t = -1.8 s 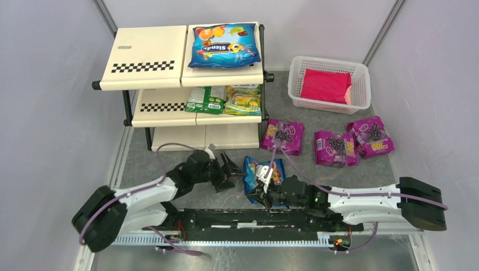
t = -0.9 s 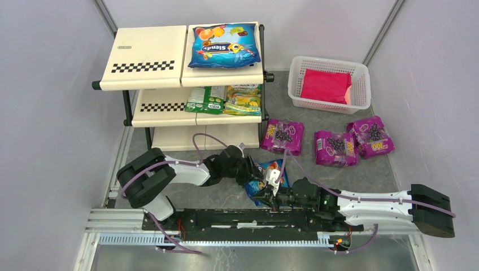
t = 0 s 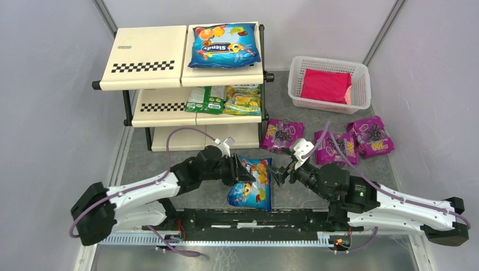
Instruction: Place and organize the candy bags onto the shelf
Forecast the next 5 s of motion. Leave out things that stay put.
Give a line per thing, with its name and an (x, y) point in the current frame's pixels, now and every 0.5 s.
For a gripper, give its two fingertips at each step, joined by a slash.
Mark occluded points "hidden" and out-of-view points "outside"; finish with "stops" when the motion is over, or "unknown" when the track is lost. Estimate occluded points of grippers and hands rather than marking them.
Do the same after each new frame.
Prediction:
blue Slendy candy bag: (251, 183) (243, 171) (262, 82) (202, 16) (159, 37) (152, 43) (154, 48) (155, 53) (157, 58) (158, 52) (158, 50)
robot's left gripper: (251, 181)/(255, 179) (244, 170)/(245, 171) (259, 81)/(261, 82) (187, 2)/outside (153, 31)/(151, 26) (147, 39)/(145, 33) (159, 58)/(154, 38) (153, 73)/(148, 50) (157, 76)/(156, 68) (162, 63)/(162, 60) (159, 62)/(160, 56)
robot's right gripper: (265, 164)/(280, 148) (283, 151)/(302, 136) (300, 142)/(320, 129) (307, 143)/(327, 132) (300, 145)/(321, 133) (296, 146)/(317, 135) (295, 147)/(316, 136) (289, 147)/(310, 136) (281, 150)/(302, 137) (277, 151)/(298, 138) (276, 150)/(297, 136)

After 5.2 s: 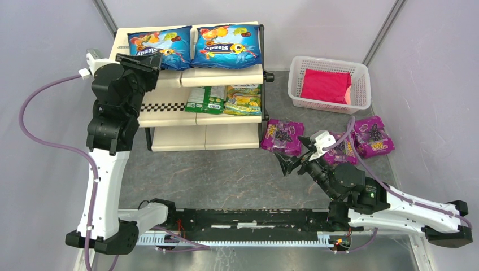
purple grape candy bag: (283, 137) (283, 137) (283, 137) (283, 137) (283, 137) (282, 137) (279, 142) (280, 156) (283, 164) stops
robot's left gripper: (157, 59)/(159, 54) (152, 57)/(153, 54) (157, 74)/(166, 57) (186, 130)/(197, 127) (192, 149)/(206, 149) (202, 170)/(213, 167) (207, 170)/(217, 165) (212, 171)/(221, 165) stops
robot's right gripper: (275, 150)/(296, 136) (272, 151)/(294, 137) (272, 151)/(293, 137) (266, 157)/(287, 145) (284, 147)/(305, 143) (290, 140)/(307, 138) (293, 145)/(293, 145) (288, 170)/(288, 170) (292, 160)/(309, 154) (270, 185)/(286, 171) (265, 179)/(277, 169)

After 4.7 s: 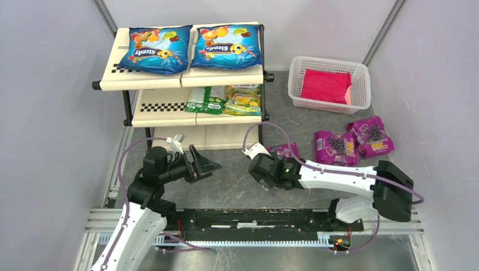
purple grape candy bag: (282, 161) (282, 161) (265, 167) (252, 173) (248, 175) (243, 175) (235, 168) (229, 163) (223, 141) (229, 132) (227, 135)
robot's left gripper: (212, 172)/(220, 166) (212, 174)/(220, 164) (214, 177)/(221, 166) (221, 185)/(230, 172) (235, 188)/(244, 177) (239, 179)/(242, 173) (231, 171)/(232, 166) (225, 163)/(225, 160) (221, 142)/(221, 140) (227, 128)/(227, 127) (225, 137)/(225, 135)
robot's right gripper: (266, 180)/(278, 168) (265, 178)/(276, 170) (259, 177)/(259, 177) (240, 187)/(240, 187) (240, 189)/(240, 189) (241, 189)/(244, 183) (254, 177)/(266, 160) (265, 171)/(280, 155) (267, 171)/(283, 155) (272, 170)/(288, 154) (272, 171)/(288, 155)

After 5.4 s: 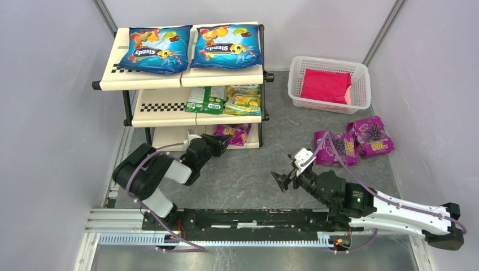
purple grape candy bag: (335, 148) (335, 148) (335, 148) (335, 148) (335, 148) (335, 148) (335, 148) (335, 148) (335, 149) (320, 154) (281, 167)
robot's left gripper: (231, 136)/(231, 135) (239, 130)/(239, 129) (237, 130)/(237, 128) (236, 131)/(236, 127) (240, 141)/(241, 131) (235, 158)/(240, 145) (217, 162)/(226, 153) (207, 149)/(219, 147) (202, 156)/(216, 155) (203, 158)/(218, 156) (227, 172)/(238, 165)
robot's right gripper: (271, 172)/(287, 155) (273, 170)/(289, 154) (273, 170)/(289, 154) (273, 170)/(289, 154) (273, 170)/(289, 154) (273, 170)/(290, 155) (272, 160)/(291, 148) (310, 142)/(330, 139) (318, 156)/(329, 153) (308, 156)/(308, 156) (267, 179)/(267, 179)

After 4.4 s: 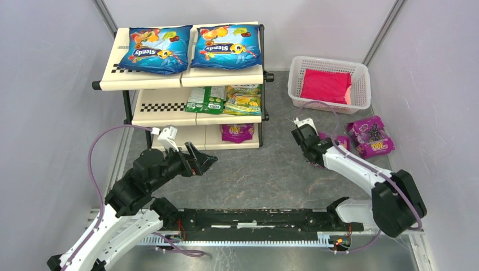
purple grape candy bag: (330, 150) (291, 163) (259, 174) (258, 174) (260, 176) (249, 174) (228, 164) (213, 148) (206, 142) (199, 137) (195, 135)
robot's left gripper: (201, 158)/(216, 157) (223, 171)/(235, 165) (243, 181)/(258, 176) (241, 176)/(255, 165) (246, 177)/(256, 166) (242, 177)/(247, 171) (215, 160)/(216, 155) (201, 148)/(202, 143) (189, 138)/(189, 134) (188, 136)/(187, 132) (190, 142)/(189, 128)
robot's right gripper: (316, 155)/(317, 154) (275, 175)/(275, 175) (255, 179)/(255, 179) (255, 177)/(255, 177) (256, 180)/(256, 180) (256, 176)/(262, 165) (260, 172)/(269, 160) (261, 168)/(271, 156) (262, 166)/(272, 154) stops

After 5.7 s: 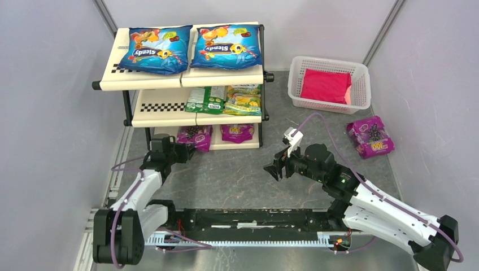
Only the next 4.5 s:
purple grape candy bag: (194, 136) (201, 128) stops
robot's left gripper: (195, 147)/(195, 144) (201, 126)/(201, 126) (207, 131)/(207, 131) (208, 143)/(208, 129) (205, 154)/(212, 139) (190, 148)/(203, 141) (177, 148)/(194, 145) stops
robot's right gripper: (264, 166)/(275, 155) (265, 166)/(276, 155) (265, 166)/(276, 155) (264, 167)/(275, 156) (264, 164)/(276, 154) (302, 153)/(321, 149) (342, 136)/(362, 140) (350, 129)/(365, 132) (352, 129)/(363, 130) (351, 132)/(351, 132)

